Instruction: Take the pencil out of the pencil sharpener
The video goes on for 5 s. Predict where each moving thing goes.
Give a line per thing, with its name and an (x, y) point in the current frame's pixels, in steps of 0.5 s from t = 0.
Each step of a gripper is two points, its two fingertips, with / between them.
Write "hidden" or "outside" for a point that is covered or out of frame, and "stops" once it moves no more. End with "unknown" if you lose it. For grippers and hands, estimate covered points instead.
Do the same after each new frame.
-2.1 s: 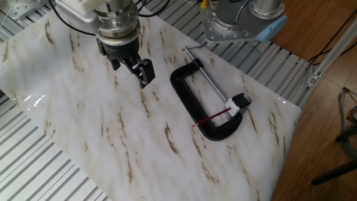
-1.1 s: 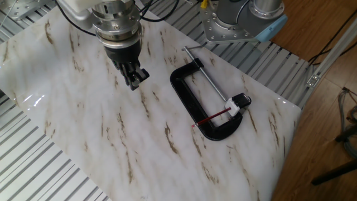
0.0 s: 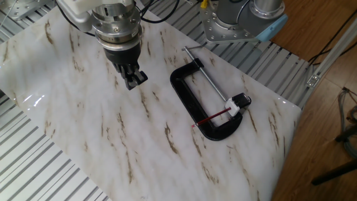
gripper: (132, 86)/(131, 86) (134, 88)/(133, 88) (134, 87)/(134, 87) (135, 87)/(134, 86) (135, 87)/(134, 86) (135, 88)/(135, 88) (136, 90)/(136, 90) (134, 91)/(133, 91) (133, 90)/(133, 89) (132, 90)/(132, 90) (137, 96)/(137, 95)

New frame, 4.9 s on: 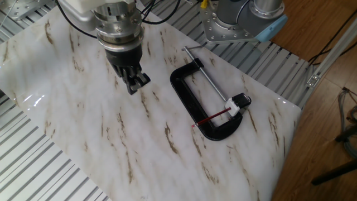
gripper: (133, 91)/(133, 91) (146, 105)/(145, 105) (153, 112)/(153, 112) (167, 115)/(161, 110) (183, 132)/(175, 127) (184, 134)/(178, 128) (180, 133)/(174, 126) (184, 130)/(176, 122) (193, 127)/(186, 119) (198, 126)/(192, 118) (201, 124)/(194, 116)

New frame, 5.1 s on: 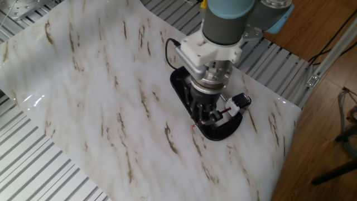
red pencil: (213, 117) (213, 117) (213, 117) (213, 117) (212, 117) (212, 117) (210, 116) (206, 118) (201, 120) (189, 118) (178, 113)
gripper: (202, 124)/(195, 116) (204, 124)/(198, 115) (208, 123)/(202, 116) (211, 123)/(206, 115) (211, 122)/(207, 116) (208, 120)/(208, 119) (206, 119)/(206, 118) (201, 121)/(201, 120) (194, 125)/(194, 124) (182, 124)/(182, 124) (168, 119)/(168, 119)

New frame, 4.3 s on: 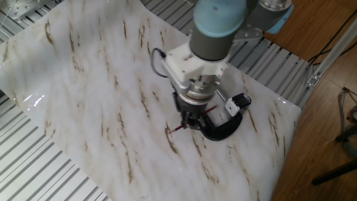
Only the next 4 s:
red pencil: (194, 119) (182, 115) (171, 110) (165, 108) (151, 102) (137, 97) hidden (136, 106) (136, 106)
gripper: (188, 125)/(187, 125) (174, 122)/(173, 121) (161, 115)/(161, 114) (162, 116)/(162, 116) (144, 109)/(144, 109) (130, 105)/(130, 104) (132, 108)/(126, 104) (132, 109)/(125, 104) (130, 98)/(125, 94)

